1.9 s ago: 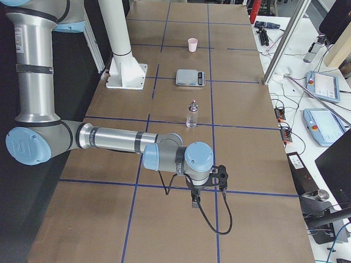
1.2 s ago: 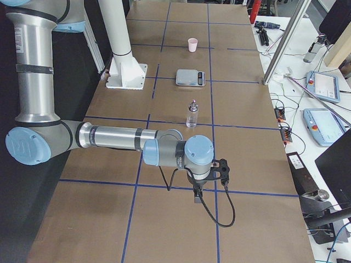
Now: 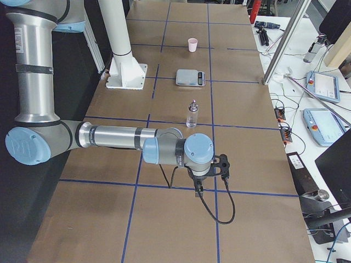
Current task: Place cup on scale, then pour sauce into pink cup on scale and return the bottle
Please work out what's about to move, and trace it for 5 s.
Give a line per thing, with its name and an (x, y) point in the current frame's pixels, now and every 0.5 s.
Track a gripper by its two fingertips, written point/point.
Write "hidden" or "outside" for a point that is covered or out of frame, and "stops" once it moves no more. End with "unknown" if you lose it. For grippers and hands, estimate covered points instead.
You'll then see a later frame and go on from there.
robot's left gripper: outside (204, 5)/(203, 7) (201, 15)/(202, 19) (197, 24)/(198, 29) (193, 32)/(195, 37) (193, 35)/(194, 41) (192, 36)/(194, 42) (192, 39)/(193, 41) (192, 39)/(192, 42) (190, 40)/(190, 40) (190, 37)/(190, 38)

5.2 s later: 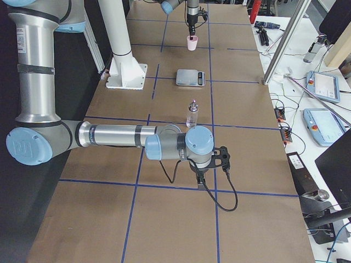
pink cup: (192, 43) (194, 54) (193, 63) (190, 68) (187, 70) stops
robot's left gripper: (191, 39)/(191, 39) (196, 50)/(196, 50) (190, 61)/(190, 61) (186, 65)/(186, 66) (186, 66)/(187, 66) (186, 61)/(188, 67) (185, 49)/(187, 55) (190, 34)/(191, 40) (196, 21)/(196, 26) (202, 11)/(201, 17) (203, 10)/(201, 16)
robot's right gripper: (199, 164)/(201, 184) (199, 162)/(201, 182) (199, 161)/(201, 181) (199, 161)/(201, 181) (199, 161)/(202, 181) (199, 159)/(202, 179) (196, 150)/(198, 169) (186, 120)/(187, 137) (177, 97)/(176, 112) (175, 88)/(174, 100) (175, 87)/(175, 99)

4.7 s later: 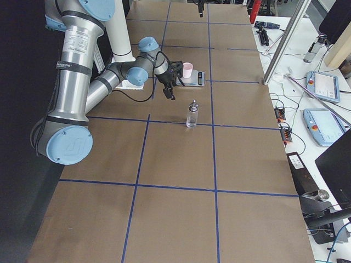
robot's right gripper: (175, 87)/(174, 99) (176, 89)/(176, 101) (179, 95)/(179, 106) (180, 101)/(180, 112) (181, 107)/(181, 117) (181, 111)/(182, 121) (182, 112)/(183, 122) (185, 113)/(186, 123) (188, 110)/(189, 120) (190, 112)/(191, 121) (192, 115)/(192, 124)

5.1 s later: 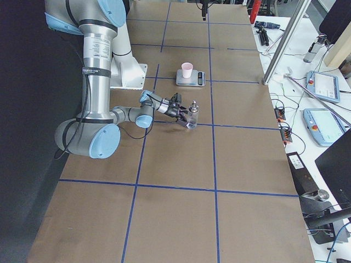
clear glass sauce bottle: (192, 116) (194, 114) (195, 111) (199, 99) (203, 86) (205, 75) (204, 71) (203, 68) (201, 70) stops
robot's left gripper: (206, 13)/(204, 19) (206, 13)/(204, 19) (206, 13)/(204, 19) (206, 12)/(204, 19) (206, 10)/(204, 17) (208, 3)/(205, 10) outside/(206, 0) outside outside stops
robot's right gripper: (192, 115)/(193, 125) (194, 113)/(194, 122) (198, 112)/(198, 118) (203, 103)/(204, 109) (206, 87)/(208, 92) (206, 79)/(209, 82) (206, 74)/(210, 73) (204, 73)/(208, 70) (202, 75)/(204, 70) stops

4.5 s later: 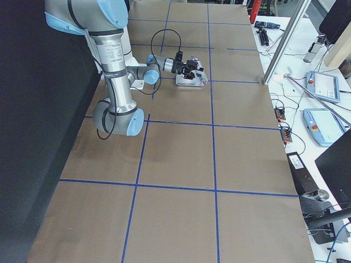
clear glass sauce bottle: (200, 72) (199, 71) (198, 70) (198, 69) (199, 69) (199, 69) (199, 69) (198, 70) (197, 69) (196, 67) (196, 65)
robot's right gripper: (201, 77)/(203, 70) (201, 77)/(203, 70) (201, 75)/(203, 67) (201, 74)/(203, 65) (202, 74)/(204, 64) (202, 73)/(204, 63) (202, 73)/(204, 63) (202, 74)/(203, 65) (200, 75)/(202, 65) (199, 73)/(201, 64) (199, 70)/(200, 62)

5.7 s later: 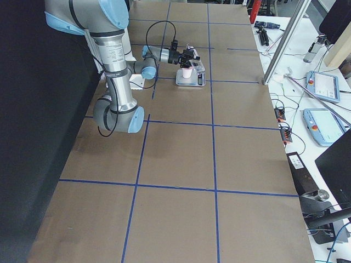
clear glass sauce bottle: (195, 60) (195, 58) (196, 69) (198, 82) (198, 91) (198, 99) (197, 104) (196, 108) (195, 111) (194, 112) (193, 113)
robot's right gripper: (198, 65)/(200, 59) (197, 63)/(199, 61) (197, 70)/(200, 72) (201, 88)/(202, 90) (202, 96)/(202, 102) (201, 99)/(200, 106) (201, 106)/(199, 113) (201, 110)/(198, 117) (199, 111)/(196, 119) stops

